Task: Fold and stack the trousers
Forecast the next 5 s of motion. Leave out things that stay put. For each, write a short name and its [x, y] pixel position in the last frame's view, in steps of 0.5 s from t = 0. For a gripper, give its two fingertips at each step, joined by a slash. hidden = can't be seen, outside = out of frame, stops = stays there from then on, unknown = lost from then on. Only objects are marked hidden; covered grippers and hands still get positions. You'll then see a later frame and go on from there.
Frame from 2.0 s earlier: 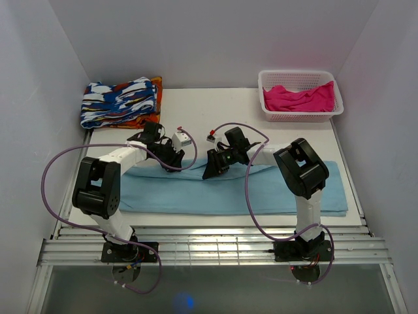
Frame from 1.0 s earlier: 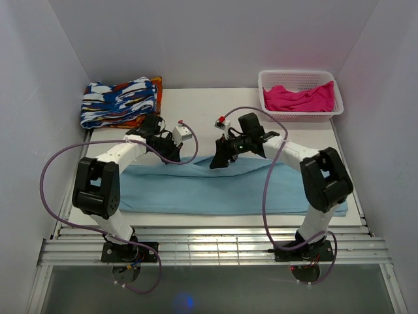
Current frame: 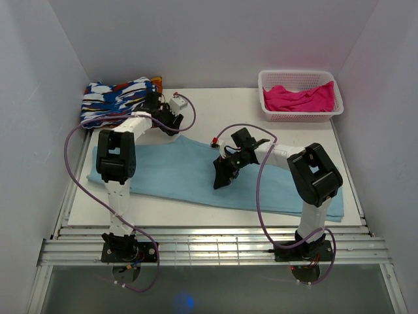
light blue trousers: [213, 177] [216, 177] [219, 170] [221, 165] [221, 165] [221, 165] [219, 165] [222, 164] [223, 164] [204, 164] [195, 164]
robot's left gripper: [171, 125]/[179, 132] [131, 143]/[144, 148] [134, 170]/[148, 172] [134, 169]/[148, 170] [133, 168]/[148, 169] [134, 168]/[148, 169] [133, 166]/[148, 167] [131, 162]/[148, 163] [129, 163]/[146, 164] [133, 172]/[150, 171] [135, 178]/[151, 176]
robot's right gripper: [214, 187]/[219, 181] [273, 161]/[284, 157] [288, 177]/[301, 177] [297, 153]/[312, 152] [329, 165]/[344, 167] [328, 172]/[342, 172] [326, 173]/[326, 173] [341, 165]/[341, 165] [326, 148]/[326, 148] [260, 153]/[260, 153] [230, 154]/[231, 154]

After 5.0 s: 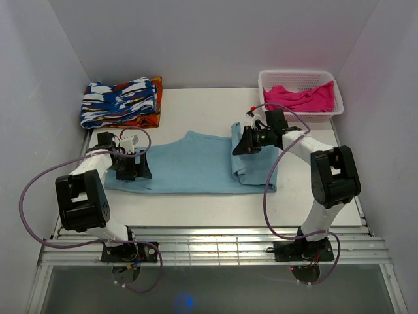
robot's left gripper: [135, 178]/[151, 176] [135, 178]/[151, 175] [135, 178]/[151, 175] [135, 178]/[152, 175] [135, 178]/[152, 175] [137, 172]/[153, 170] [154, 149]/[165, 149] [188, 158]/[194, 159] [177, 157]/[186, 156] [168, 161]/[176, 158] [193, 153]/[200, 152]
robot's right gripper: [233, 153]/[233, 153] [216, 159]/[216, 159] [207, 160]/[207, 160] [200, 165]/[200, 165] [194, 165]/[194, 165] [188, 160]/[197, 166] [248, 156]/[256, 155] [264, 173]/[276, 173] [261, 185]/[266, 186] [266, 186]/[273, 189] [266, 165]/[272, 167]

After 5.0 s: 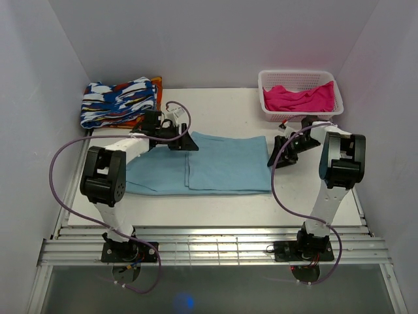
light blue trousers: [193, 166] [195, 166] [215, 166] [220, 165] [208, 162] [196, 162] [192, 161] [187, 161] [183, 162] [182, 162] [180, 162]
robot's left gripper: [191, 149]/[198, 148] [180, 150]/[191, 147] [122, 166]/[137, 161] [139, 173]/[147, 169] [147, 172]/[147, 172] [149, 171]/[149, 171] [150, 171]/[150, 171] [153, 173]/[153, 173] [153, 173]/[153, 173] [154, 173]/[154, 173] [136, 172]/[144, 166]
robot's right gripper: [267, 165]/[274, 167] [266, 167]/[266, 167] [294, 167]/[294, 167] [289, 153]/[289, 153] [250, 139]/[250, 139] [207, 139]/[207, 139] [180, 140]/[180, 140] [159, 151]/[159, 151] [149, 155]/[149, 155] [144, 161]/[144, 161] [140, 154]/[150, 158]

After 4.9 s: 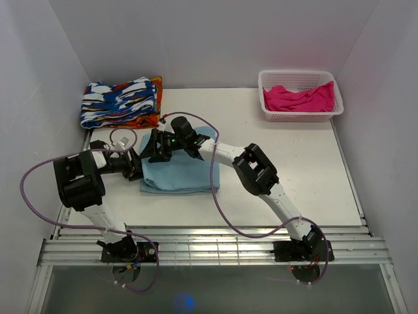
robot's left gripper: [148, 174]/[152, 169] [120, 170]/[129, 164] [155, 163]/[157, 161] [148, 171]/[149, 167] [151, 145]/[153, 141] [136, 132]/[145, 125] [92, 133]/[102, 124] [110, 162]/[120, 154] [136, 174]/[140, 162] [137, 168]/[139, 154] [127, 166]/[130, 152]
robot's right gripper: [139, 157]/[148, 161] [162, 137]/[168, 136] [201, 172]/[203, 170] [203, 187]/[206, 187] [194, 154]/[199, 147] [182, 151]/[191, 135] [148, 195]/[149, 174] [152, 178]/[152, 176] [156, 161]/[156, 159] [155, 164]/[155, 163] [152, 183]/[154, 167]

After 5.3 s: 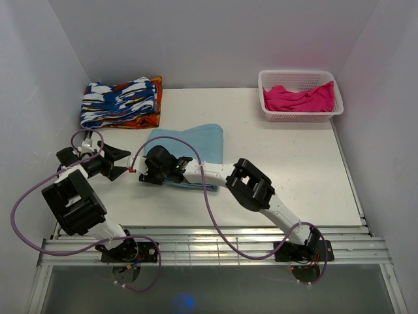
light blue trousers: [185, 157] [185, 157] [186, 157] [186, 157] [187, 158] [187, 158] [188, 157] [191, 155] [191, 126] [185, 99] [173, 76]
robot's left gripper: [127, 167]/[130, 153] [128, 170]/[132, 155] [149, 173]/[153, 157] [152, 174]/[157, 159] [144, 176]/[152, 161] [156, 174]/[159, 158] [162, 167]/[162, 165] [161, 156]/[162, 155] [170, 109]/[172, 109] [170, 83]/[172, 83] [159, 64]/[161, 63]
robot's right gripper: [151, 179]/[152, 168] [152, 173]/[153, 171] [152, 174]/[153, 171] [153, 172]/[154, 169] [152, 168]/[153, 165] [152, 168]/[153, 165] [152, 175]/[154, 167] [194, 146]/[203, 131] [224, 152]/[236, 142] stops

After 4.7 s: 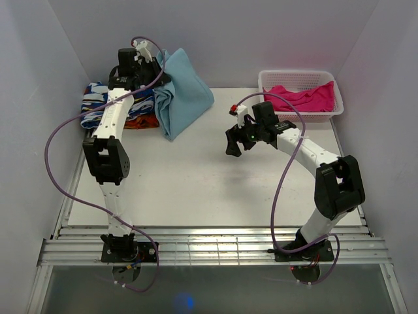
light blue trousers: [182, 93] [170, 73] [164, 69] [157, 71] [134, 87] [124, 92] [121, 96] stops
robot's left gripper: [168, 79]/[170, 79] [155, 62]/[158, 61] [152, 56]/[154, 55] [140, 56]/[142, 54] [103, 84]/[104, 82] [96, 99]/[99, 98] [82, 107]/[100, 108] [66, 75]/[81, 76] [89, 94]/[94, 93] [89, 97]/[105, 94] [106, 91]/[125, 95]
robot's right gripper: [226, 152]/[238, 142] [226, 152]/[238, 142] [226, 152]/[238, 142] [226, 153]/[238, 142] [226, 155]/[238, 145] [227, 156]/[238, 146] [227, 157]/[238, 146] [229, 155]/[239, 143] [231, 158]/[241, 147] [236, 158]/[247, 147] [262, 142]/[277, 132]

